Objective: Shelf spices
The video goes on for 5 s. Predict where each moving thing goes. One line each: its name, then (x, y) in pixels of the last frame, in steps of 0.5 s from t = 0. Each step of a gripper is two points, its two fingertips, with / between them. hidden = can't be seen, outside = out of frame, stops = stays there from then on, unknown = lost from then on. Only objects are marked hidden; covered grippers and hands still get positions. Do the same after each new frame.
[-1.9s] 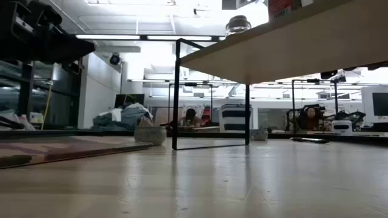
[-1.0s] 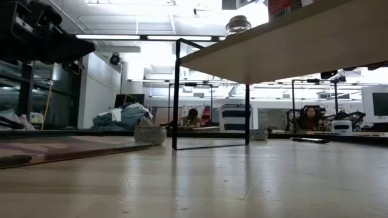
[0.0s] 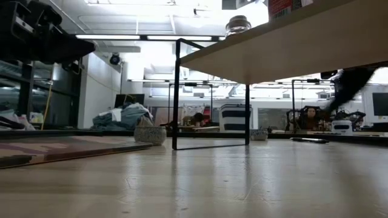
wooden shelf with black frame: (297, 73) (297, 73) (297, 73) (297, 73) (297, 73) (297, 73) (297, 73) (297, 73) (297, 73) (286, 73) (262, 75)
clear glass spice jar: (238, 33) (238, 33) (238, 33) (238, 33) (238, 33) (238, 33) (238, 33) (238, 33) (238, 33) (224, 37) (187, 47)
red spice tin: (289, 7) (289, 7) (289, 7) (289, 7) (289, 7) (289, 7) (289, 7) (289, 7) (289, 7) (272, 11) (227, 26)
green-lidded herb jar: hidden hidden hidden hidden hidden hidden hidden hidden hidden (318, 0) (279, 8)
speckled ceramic bowl: (150, 136) (150, 136) (150, 136) (150, 136) (150, 136) (150, 136) (150, 136) (150, 136) (150, 136) (150, 136) (140, 135)
robot's left gripper: (95, 48)/(95, 48) (95, 48)/(95, 48) (95, 48)/(95, 48) (95, 48)/(95, 48) (95, 48)/(95, 48) (95, 37)/(95, 36) outside outside (152, 3)/(152, 3) (152, 8)/(152, 8) (147, 36)/(147, 36)
robot's right gripper: (302, 55)/(302, 55) (302, 55)/(302, 55) (302, 55)/(302, 55) outside outside outside outside outside outside outside outside

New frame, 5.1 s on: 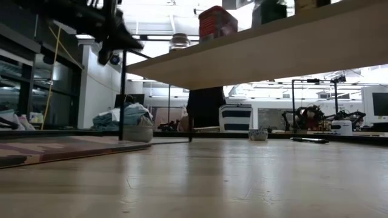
wooden shelf with black frame: (257, 75) (242, 79) (236, 81) (229, 82) (231, 84) (243, 84) (253, 84) stops
clear glass spice jar: (179, 48) (162, 53) (159, 51) (155, 50) (163, 49) (188, 51) (209, 51) (204, 51) stops
red spice tin: (218, 29) (199, 36) (197, 38) (195, 40) (201, 41) (219, 41) (233, 41) stops
green-lidded herb jar: (269, 10) (244, 22) (240, 29) (235, 35) (240, 39) (259, 39) (273, 39) stops
yellow spice canister: (312, 1) (279, 12) (273, 22) (266, 32) (269, 38) (286, 38) (300, 37) stops
dark green spice tin: hidden (331, 4) (315, 18) (298, 33) (296, 42) (315, 41) (330, 41) stops
speckled ceramic bowl: (137, 134) (124, 134) (120, 134) (115, 134) stops
pink patterned mat: (59, 149) (58, 149) (55, 150) (52, 151) stops
robot's left gripper: (143, 50)/(143, 50) (126, 93)/(126, 93) (119, 96)/(119, 96) (114, 94)/(114, 94) (119, 86)/(119, 86) (137, 41)/(137, 39) (139, 26)/(141, 15) outside (180, 11)/outside (152, 27)/(155, 18) (150, 30)/(152, 21)
robot's right gripper: outside (364, 70)/(364, 70) (330, 78)/(330, 78) (311, 81)/(311, 81) (314, 79)/(314, 79) (322, 63)/(322, 63) (319, 55)/(321, 56) (308, 2)/(313, 12) outside/(321, 2) (324, 11)/(334, 19) (317, 19)/(331, 24)

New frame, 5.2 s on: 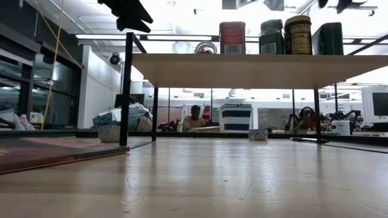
yellow spice canister: (298, 38) (297, 38) (295, 38) (293, 39) (290, 40) stops
robot's left gripper: (150, 30)/(152, 22) (150, 30)/(152, 22) (151, 30)/(153, 21) (150, 30)/(153, 21) (150, 30)/(153, 21) (150, 30)/(153, 21) (149, 32)/(153, 23) (148, 33)/(153, 23) (147, 34)/(152, 24) (144, 38)/(150, 28) (142, 40)/(147, 31)
robot's right gripper: (324, 7)/(340, 13) (325, 9)/(340, 15) (310, 17)/(336, 25) (307, 34)/(334, 38) (309, 46)/(325, 48) outside/(330, 2) outside outside outside outside/(292, 2) (271, 13)/(287, 24)

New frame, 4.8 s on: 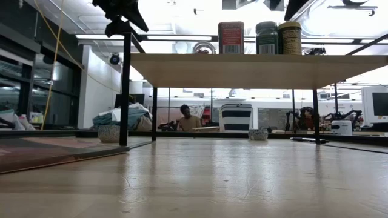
yellow spice canister: (289, 41) (289, 41) (294, 41) (296, 38) (326, 27) (386, 9) hidden hidden hidden hidden hidden
robot's right gripper: (273, 10)/(286, 21) (269, 21)/(290, 30) (280, 34)/(303, 41) (289, 44)/(312, 48) (292, 19)/(305, 27) outside outside outside outside outside outside/(269, 15)

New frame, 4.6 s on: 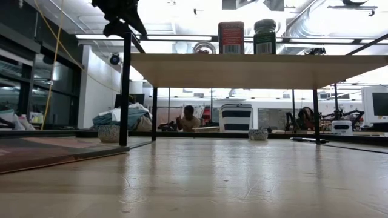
green-lidded herb jar: (264, 39) (265, 39) (265, 39) (267, 40) (257, 40) (254, 41) hidden hidden hidden hidden hidden
robot's left gripper: (140, 42)/(146, 34) (140, 42)/(145, 34) (138, 43)/(143, 35) (138, 42)/(143, 34) (138, 42)/(143, 34) (138, 42)/(143, 33) (138, 42)/(143, 33) (148, 33)/(154, 24) (160, 40)/(163, 31) (163, 36)/(164, 27) (171, 21)/(172, 8)
robot's right gripper: outside/(381, 10) (254, 5)/(266, 19) (260, 22)/(268, 32) (270, 38)/(275, 46) (257, 37)/(260, 46) (251, 42)/(249, 50) (274, 44)/(273, 50) outside outside outside outside

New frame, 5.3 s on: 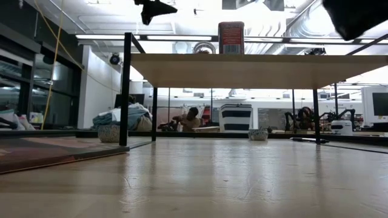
red spice tin: (231, 41) (231, 41) (231, 41) (231, 41) (233, 41) (237, 41) (244, 41) (246, 41) (246, 41) (266, 31) (300, 15)
robot's left gripper: (176, 9)/outside (177, 1)/outside (191, 12)/outside (206, 29)/(206, 24) (209, 39)/(209, 39) (243, 28)/(243, 28) outside outside outside outside outside
robot's right gripper: outside (361, 10)/(367, 33) outside outside outside outside outside (226, 15)/(247, 31) (235, 25)/(254, 37) (230, 46)/(250, 53) outside/(264, 11)

